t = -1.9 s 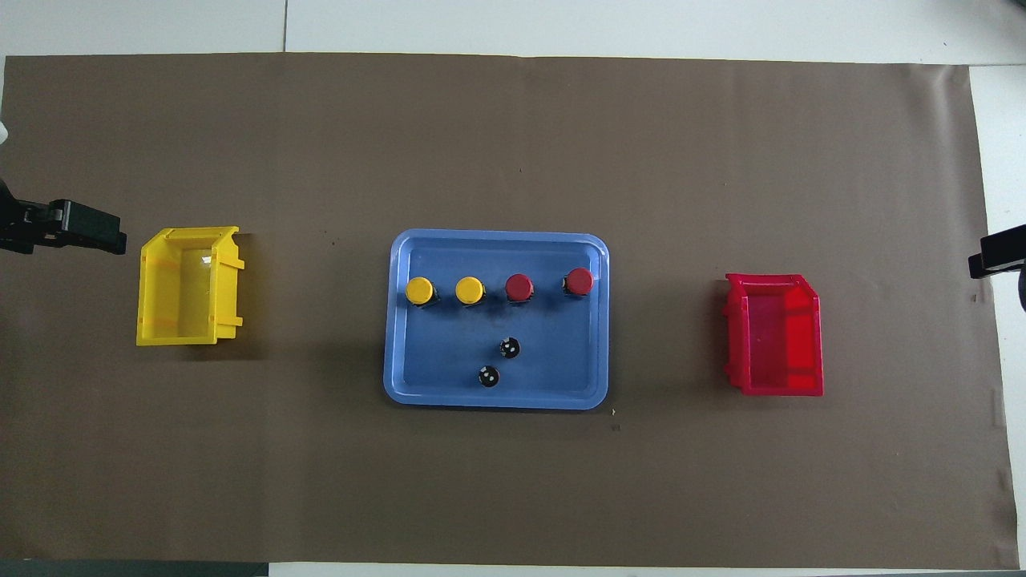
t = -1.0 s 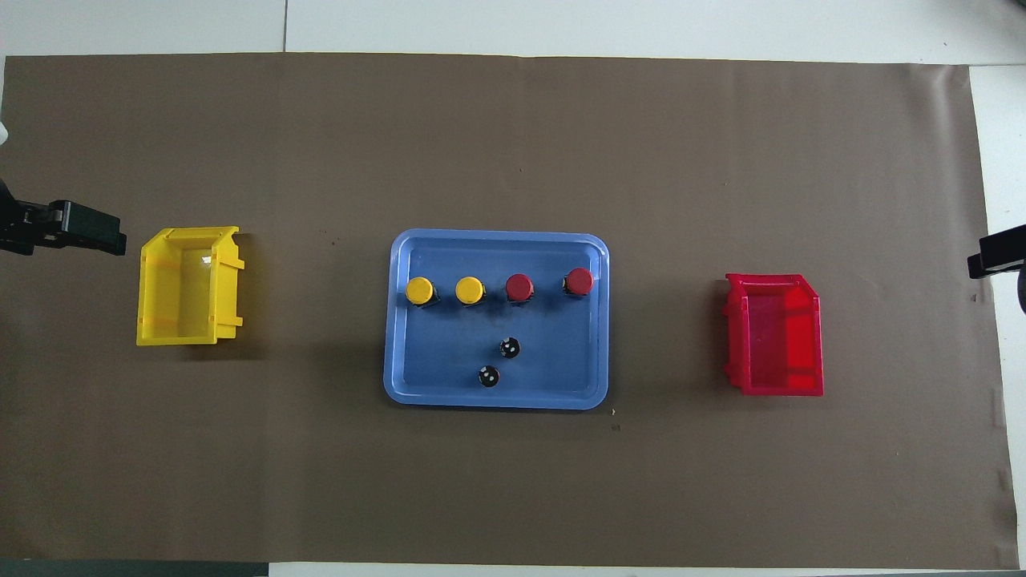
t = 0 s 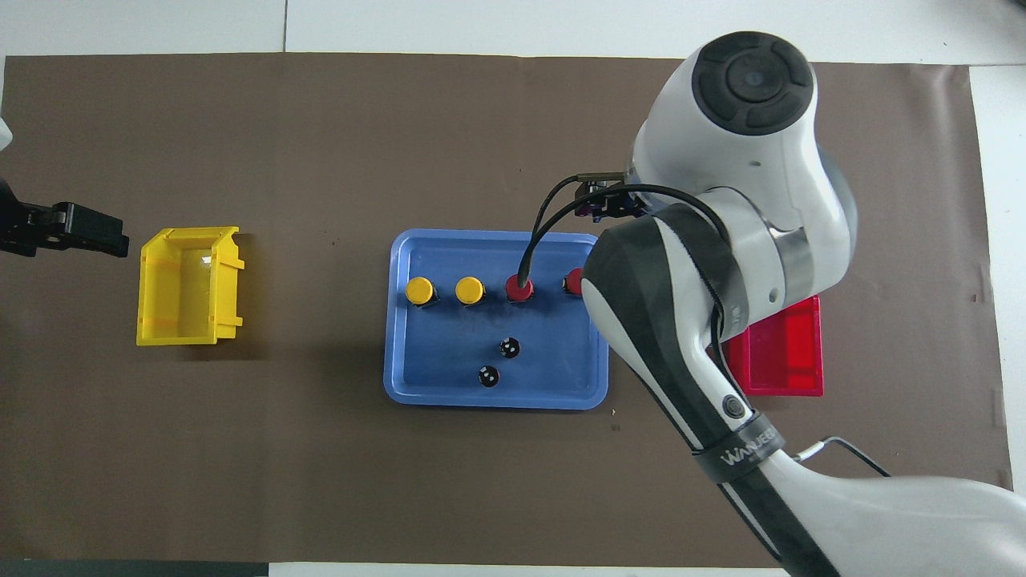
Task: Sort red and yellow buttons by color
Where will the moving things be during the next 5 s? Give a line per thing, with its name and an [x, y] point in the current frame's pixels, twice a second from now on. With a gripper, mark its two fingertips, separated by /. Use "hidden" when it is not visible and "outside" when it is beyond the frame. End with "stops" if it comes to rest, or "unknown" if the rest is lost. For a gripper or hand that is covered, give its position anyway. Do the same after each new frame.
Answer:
red button: [579, 282] [579, 282] [579, 282] hidden [609, 271] hidden hidden hidden hidden hidden hidden
yellow button: [420, 292] [420, 292] [420, 292] [420, 292] [420, 292] [420, 292] [420, 292] [420, 292] [420, 292] hidden [354, 293]
robot's left gripper: [117, 245]/[30, 246] [117, 245]/[31, 246] [68, 245]/outside [38, 248]/outside [121, 228]/[35, 246] [325, 244]/[254, 270] [401, 267]/[345, 287] [431, 276]/[384, 294] [435, 280]/[389, 299] [433, 289]/[409, 300] [409, 286]/[382, 297]
robot's right gripper: [668, 215]/[596, 214] [613, 260]/[553, 259] [605, 275]/[552, 275] [597, 281]/[563, 281] [611, 269]/[586, 268] [760, 283]/[730, 285] [818, 320]/[791, 323] [797, 333]/[772, 337] [792, 341]/[768, 344] stops

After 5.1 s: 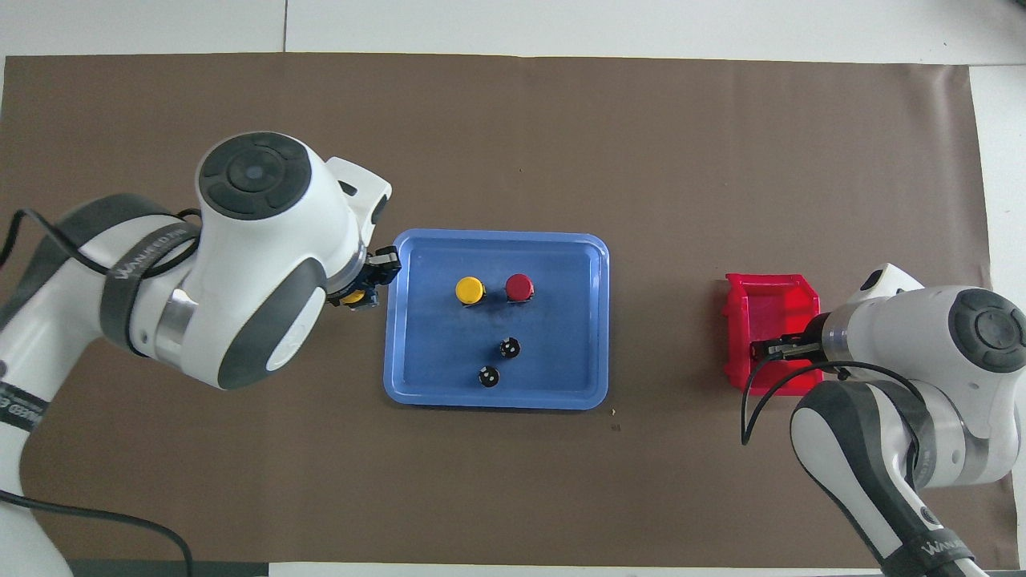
red button: [519, 288] [519, 288] [519, 288] [519, 288] hidden hidden hidden hidden hidden [814, 269] [801, 283]
yellow button: [354, 293] hidden hidden hidden hidden [188, 306] [188, 306] [188, 306] [188, 306] hidden [188, 306]
robot's left gripper: [370, 286]/[341, 295] [151, 267]/[119, 272] [159, 293]/[129, 297] [189, 307]/[162, 310] [193, 304]/[155, 308] [176, 291]/[134, 296] [118, 267]/[39, 278] [118, 265]/[32, 272] [124, 257]/[38, 263] [310, 222]/[236, 237] [476, 254]/[415, 270]
robot's right gripper: [798, 342]/[762, 347] [813, 313]/[774, 318] [712, 245]/[665, 248] [552, 248]/[505, 244] [538, 263]/[493, 261] [545, 277]/[501, 275] [543, 282]/[502, 280] [536, 281]/[510, 280] [650, 246]/[619, 245] [818, 258]/[787, 260] [811, 282]/[782, 284]

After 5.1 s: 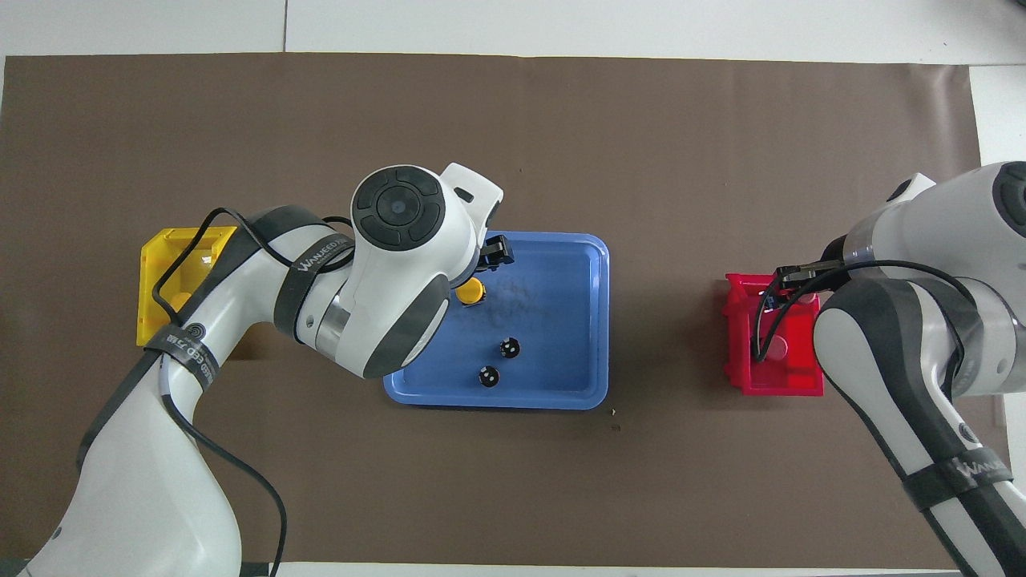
red button: [797, 288] hidden hidden hidden [771, 308] stops
yellow button: [470, 290] hidden hidden hidden [312, 247] [162, 224] [157, 234] [168, 245] [176, 254] [183, 260] [183, 260]
robot's left gripper: [489, 262]/[429, 278] [496, 285]/[443, 299] [485, 281]/[450, 292] [474, 277]/[450, 287] [333, 234]/[304, 242] [153, 215]/[123, 220] [168, 226]/[139, 228] [180, 240]/[152, 241] [183, 247]/[157, 249] [191, 254]/[166, 255] [196, 253]/[160, 256]
robot's right gripper: [807, 286]/[779, 288] [795, 294]/[768, 296] [789, 299]/[760, 302] [822, 285]/[764, 290] [913, 253]/[835, 258] [996, 262]/[907, 264] [1024, 266]/[935, 264] stops

